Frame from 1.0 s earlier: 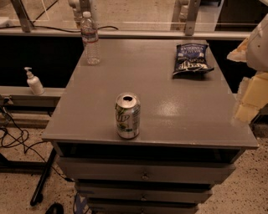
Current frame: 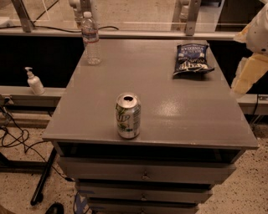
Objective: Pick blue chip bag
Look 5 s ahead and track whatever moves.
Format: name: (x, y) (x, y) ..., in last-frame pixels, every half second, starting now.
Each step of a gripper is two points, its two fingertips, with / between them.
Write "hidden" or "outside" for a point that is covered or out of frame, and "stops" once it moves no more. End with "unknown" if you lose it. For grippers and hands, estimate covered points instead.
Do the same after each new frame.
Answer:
blue chip bag: (192, 59) (192, 59) (192, 59) (192, 59) (192, 59) (192, 59) (193, 57) (193, 55) (191, 55) (175, 52) (169, 43)
robot gripper with yellow fingers: (235, 95)/(235, 38) (233, 79)/(243, 27) (226, 70)/(245, 25) (215, 72)/(239, 35) (205, 77)/(229, 45) (196, 76)/(219, 48) (196, 72)/(212, 52) (197, 66)/(207, 55) (197, 60)/(200, 57) (183, 52)/(186, 50) (178, 39)/(181, 37)

